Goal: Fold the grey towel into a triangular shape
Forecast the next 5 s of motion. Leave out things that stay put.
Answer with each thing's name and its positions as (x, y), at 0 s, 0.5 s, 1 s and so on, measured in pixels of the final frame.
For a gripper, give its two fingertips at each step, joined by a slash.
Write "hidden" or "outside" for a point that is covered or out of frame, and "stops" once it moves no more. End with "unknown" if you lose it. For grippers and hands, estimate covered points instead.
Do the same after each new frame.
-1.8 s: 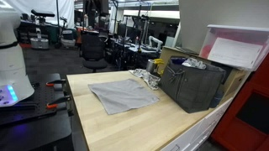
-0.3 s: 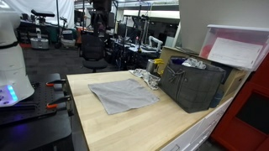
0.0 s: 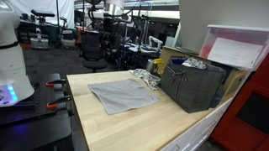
gripper: (112, 57)/(102, 53) (114, 63)/(104, 59) (114, 63)/(104, 58) (115, 65)/(106, 60) (123, 73)/(115, 68) (125, 81)/(117, 76) (127, 80)/(120, 74) (130, 79)/(123, 73) (135, 79)/(128, 75) (135, 77)/(128, 73) (137, 79)/(129, 76)

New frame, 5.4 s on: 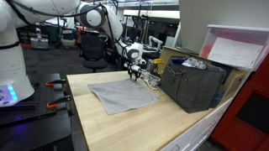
grey towel: (123, 95) (123, 95) (123, 95) (123, 95) (122, 96) (120, 98) (120, 99) stops
gripper: (136, 80)/(131, 78) (135, 80)/(134, 80) (136, 78)/(136, 78) (136, 80)/(136, 79) (128, 88)/(128, 87) (118, 96)/(118, 95) (118, 98)/(118, 97) (114, 104)/(114, 103) (111, 108)/(111, 108) (111, 111)/(112, 107) (120, 94)/(119, 87)

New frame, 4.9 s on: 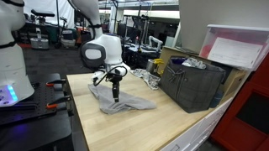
gripper: (117, 102)/(118, 95) (120, 78)/(116, 72) (111, 78)/(104, 72) (106, 82)/(98, 77) (105, 83)/(97, 79) (103, 85)/(94, 80) (101, 87)/(92, 83) (101, 87)/(92, 83) (100, 87)/(96, 86) (101, 86)/(100, 86) (109, 83)/(108, 83)

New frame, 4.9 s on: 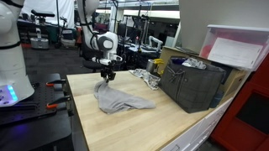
grey towel: (119, 100) (120, 100) (123, 100) (125, 100) (127, 102) (130, 105) stops
gripper: (108, 83)/(106, 83) (117, 83)/(115, 83) (128, 85)/(126, 85) (138, 87)/(136, 87) (147, 88)/(146, 88) (154, 87)/(148, 88) (153, 83)/(142, 86) (138, 85)/(130, 83) (132, 90)/(125, 86) (131, 94)/(125, 90) (130, 93)/(128, 92)

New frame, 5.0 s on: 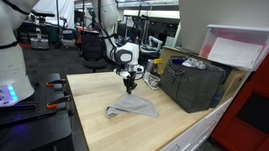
grey towel: (132, 106) (132, 106) (132, 106) (131, 103) (131, 101) (129, 97) (120, 88) (117, 89) (117, 93) (118, 98) (117, 98)
gripper: (130, 93)/(128, 92) (129, 90)/(129, 90) (133, 93)/(130, 91) (129, 95)/(126, 92) (128, 95)/(128, 94) (127, 84)/(126, 83) (115, 77)/(114, 77) (106, 83)/(105, 82) (102, 90)/(102, 90) (105, 98)/(103, 98) (112, 89)/(104, 86)

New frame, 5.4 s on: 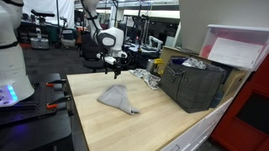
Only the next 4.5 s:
grey towel: (117, 99) (117, 99) (117, 99) (116, 95) (115, 90) (117, 89) (117, 92) (118, 96) stops
gripper: (115, 79)/(107, 74) (121, 84)/(115, 79) (120, 89)/(116, 86) (116, 87)/(115, 86) (116, 79)/(115, 78) (122, 78)/(121, 77) (125, 85)/(125, 84) (126, 96)/(126, 95) (130, 97)/(128, 94) (134, 87)/(130, 84)

